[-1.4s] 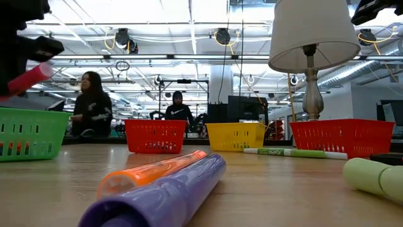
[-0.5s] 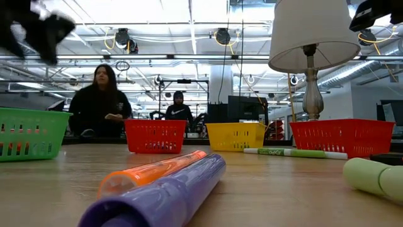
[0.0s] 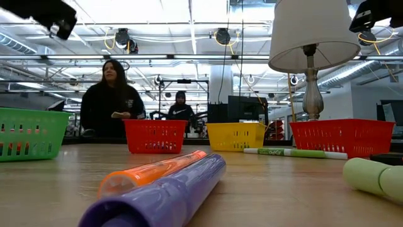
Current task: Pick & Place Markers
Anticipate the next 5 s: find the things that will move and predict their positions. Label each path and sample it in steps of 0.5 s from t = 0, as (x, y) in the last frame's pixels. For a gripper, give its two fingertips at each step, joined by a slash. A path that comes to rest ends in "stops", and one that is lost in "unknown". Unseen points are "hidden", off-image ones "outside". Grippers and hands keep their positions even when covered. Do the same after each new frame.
green dry-erase marker: (285, 153) (285, 153) (285, 153) (285, 153) (285, 153) (285, 153) (285, 153) (284, 153) (281, 153) (276, 154) (273, 155)
robot's left gripper: (78, 12)/(77, 12) (85, 13)/(85, 12) (87, 47)/(86, 47) (89, 54)/(87, 53) (89, 51)/(88, 51) stops
robot's right gripper: outside outside (349, 12)/(349, 12) (318, 9)/(318, 9) (265, 89)/(265, 89) (249, 117)/(250, 117) (249, 129)/(252, 128) (259, 148)/(263, 145) (260, 157)/(263, 155) (251, 152)/(251, 152) (236, 140)/(235, 141)

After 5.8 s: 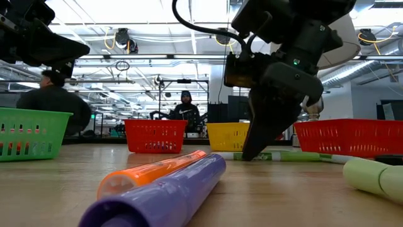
green dry-erase marker: (266, 156) (242, 108) (219, 59) (187, 44) (157, 80) hidden hidden hidden hidden hidden hidden
white marker with green cap: (317, 157) (321, 155) (326, 154) stops
robot's left gripper: (90, 49)/(88, 48) (90, 49)/(88, 48) (89, 52)/(88, 50) (89, 51)/(88, 50) (90, 43)/(89, 42) (90, 41)/(89, 40) (90, 39)/(89, 38) (89, 44)/(88, 43) stops
robot's right gripper: (246, 176)/(246, 176) (230, 152)/(229, 152) (201, 53)/(201, 54) (176, 30)/(176, 31) (145, 69)/(145, 70) (150, 100)/(152, 101) (149, 99)/(154, 103) outside outside outside outside

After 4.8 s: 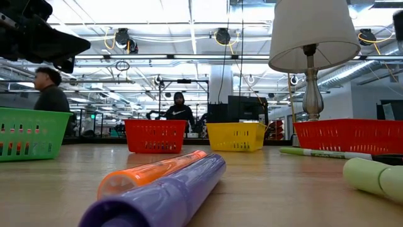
robot's left gripper: (90, 44)/(89, 43) (91, 45)/(90, 44) (91, 46)/(90, 45) (91, 46)/(89, 45) (91, 46)/(89, 45) (91, 46)/(89, 45) (91, 46)/(89, 45) (91, 46)/(89, 45) (91, 46)/(89, 45) (90, 50)/(89, 49) (90, 53)/(89, 52)
robot's right gripper: outside outside outside outside outside outside outside (349, 61)/(348, 62) (357, 118)/(355, 117) (359, 126)/(350, 125) outside

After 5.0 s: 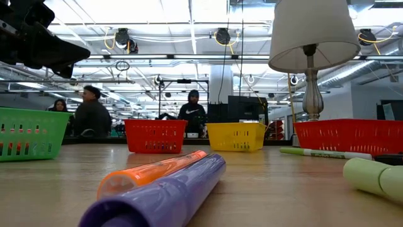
pale green highlighter: (377, 179) (377, 179) (377, 179) (377, 179) (377, 179) (377, 179) (377, 179) (368, 180) (348, 121) (337, 32) hidden
robot's left gripper: (90, 53)/(89, 52) (90, 53)/(89, 52) (99, 47)/(98, 46) (190, 20)/(189, 19) outside outside outside/(402, 114) outside/(386, 207) (373, 176)/(361, 178) outside (99, 33)/(94, 32)

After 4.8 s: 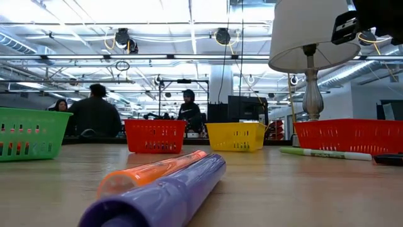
pale green highlighter: hidden (52, 83) (45, 71) (37, 58) hidden hidden hidden hidden hidden hidden hidden
green plastic basket: (31, 134) (31, 134) (24, 134) (15, 134) (11, 134) stops
robot's left gripper: outside (49, 79)/(42, 78) (31, 103)/(22, 103) (46, 87)/(37, 87) outside outside outside outside (75, 3)/(75, 3) (84, 48)/(84, 48) (86, 48)/(85, 48)
robot's right gripper: outside outside outside outside outside outside outside outside (346, 2)/(346, 2) (336, 17)/(336, 17) (319, 33)/(319, 33)

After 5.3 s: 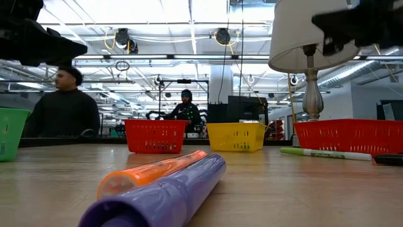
white marker with green cap: (326, 154) (326, 154) (326, 154) (326, 154) (326, 154) (326, 154) (323, 154) (255, 102) (188, 50) (150, 39) (146, 89)
robot's right gripper: (315, 13)/(315, 13) (275, 29)/(275, 29) (258, 97)/(258, 97) (276, 142)/(278, 141) (279, 144)/(284, 141) (287, 156)/(291, 153) (291, 165)/(292, 164) (269, 150)/(269, 150) (156, 24)/(157, 26) (139, 9)/(139, 11) (139, 73)/(140, 74)

